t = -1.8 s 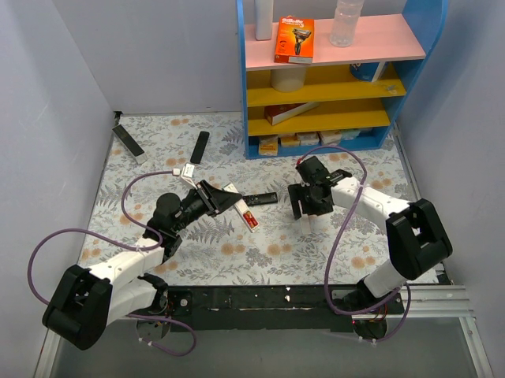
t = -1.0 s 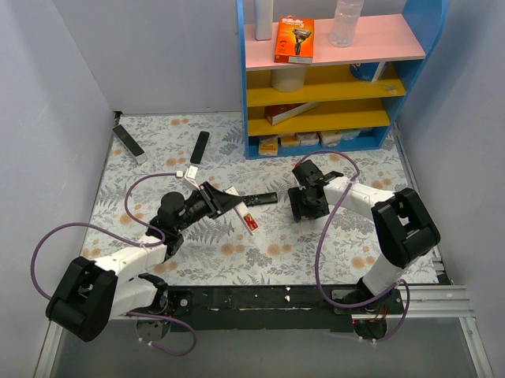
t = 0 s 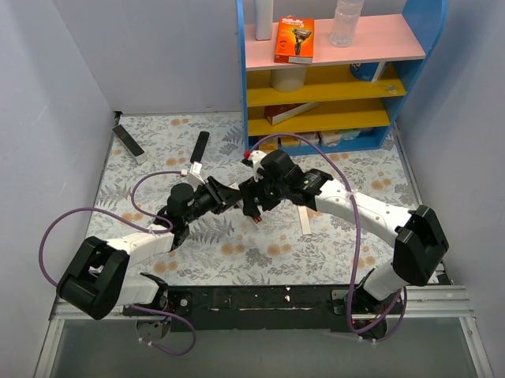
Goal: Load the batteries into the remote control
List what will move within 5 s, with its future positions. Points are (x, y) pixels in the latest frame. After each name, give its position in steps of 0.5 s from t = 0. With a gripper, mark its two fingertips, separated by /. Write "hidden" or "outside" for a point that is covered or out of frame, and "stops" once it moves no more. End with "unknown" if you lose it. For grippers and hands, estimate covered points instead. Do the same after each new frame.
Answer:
white remote control: (247, 205) (249, 205) (265, 221) (270, 230) (269, 236) stops
robot's left gripper: (242, 195)/(245, 193) (243, 195)/(246, 192) (227, 191)/(239, 181) (173, 195)/(192, 181) (173, 201)/(195, 189) (180, 200)/(203, 193) (183, 199)/(206, 193) stops
robot's right gripper: (244, 212)/(260, 200) (246, 209)/(251, 206) (264, 221)/(269, 216) (271, 237)/(274, 231) (267, 247)/(276, 234) (272, 212)/(289, 203) (294, 212)/(310, 209) (300, 214)/(313, 212) (300, 213)/(309, 211) (300, 213)/(307, 211) (295, 215)/(301, 212)

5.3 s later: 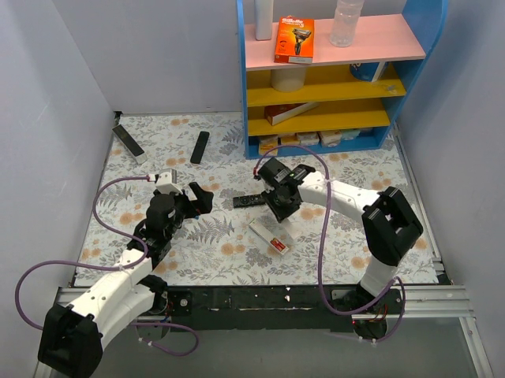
white battery cover: (286, 224) (273, 231) (275, 239) stops
robot's left gripper: (187, 196)/(211, 192) (187, 195)/(212, 191) (188, 195)/(212, 191) (188, 195)/(212, 190) (188, 195)/(212, 190) (188, 194)/(212, 190) (189, 194)/(213, 190) (209, 202)/(231, 201) (235, 213)/(253, 215) (237, 215)/(255, 216) (239, 221)/(256, 220)
robot's right gripper: (280, 220)/(285, 216) (267, 228)/(272, 224) (266, 235)/(271, 230) (268, 239)/(273, 234) (268, 239)/(273, 234) (267, 238)/(271, 234) (264, 239)/(272, 231) (264, 226)/(275, 218) (288, 236)/(300, 234) (281, 239)/(301, 243) (282, 246)/(296, 254)

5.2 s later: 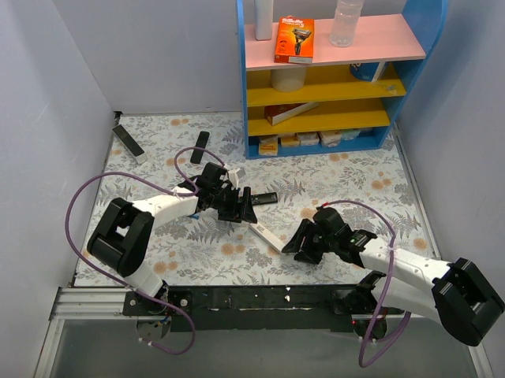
white remote control: (269, 237) (267, 235) (265, 232) (263, 230) (262, 229) (262, 229) (262, 229) (273, 234) stops
white battery cover: (275, 242) (274, 240) (271, 237) (269, 234) (268, 233) (268, 233) (268, 233) (280, 235) stops
robot's left gripper: (241, 221)/(257, 221) (242, 223)/(255, 224) (241, 225)/(253, 225) (240, 219)/(251, 219) (242, 219)/(250, 219) (243, 220)/(248, 219) (245, 220)/(250, 219) (250, 231)/(254, 229) (252, 232)/(254, 231) (248, 235)/(260, 228) (255, 235)/(265, 230)
robot's right gripper: (283, 249)/(294, 256) (283, 248)/(290, 252) (281, 243)/(286, 245) (279, 238)/(284, 240) (278, 238)/(284, 240) (276, 238)/(283, 240) (276, 239)/(284, 242) (281, 234)/(297, 237) (287, 230)/(301, 232) stops

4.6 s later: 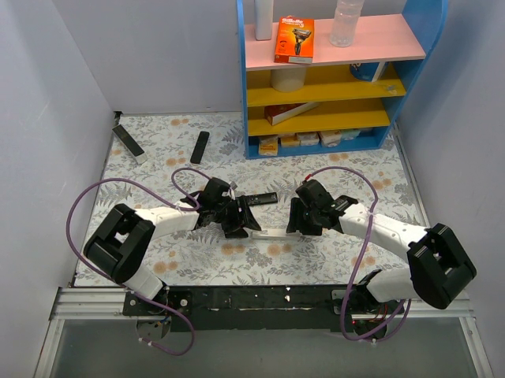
robot's left gripper: (248, 235)/(260, 229) (255, 235)/(265, 230) (256, 236)/(265, 232) (260, 233)/(268, 228) (261, 231)/(272, 226) (258, 230)/(274, 224) (255, 232)/(274, 224) (259, 234)/(277, 224) stops
robot's right gripper: (288, 230)/(302, 232) (288, 233)/(302, 234) (283, 237)/(301, 237) (283, 236)/(304, 237) (285, 227)/(307, 229) (285, 224)/(306, 225) (285, 223)/(306, 223) (287, 223)/(308, 223) (285, 224)/(305, 223) (283, 228)/(303, 227) (282, 228)/(304, 227)

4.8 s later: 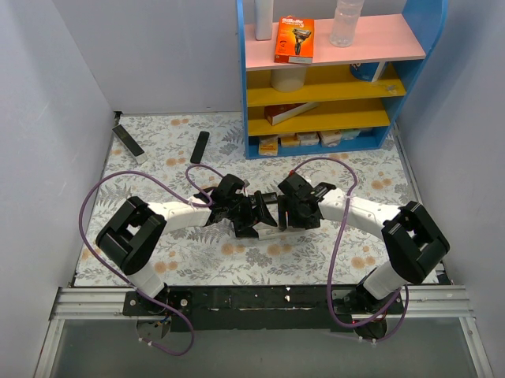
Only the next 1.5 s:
robot's left gripper: (260, 235)/(277, 225) (251, 231)/(271, 220) (202, 187)/(224, 173) (108, 163)/(136, 146)
robot's right gripper: (282, 228)/(303, 228) (283, 222)/(308, 222) (320, 195)/(347, 200) (366, 175)/(398, 183)

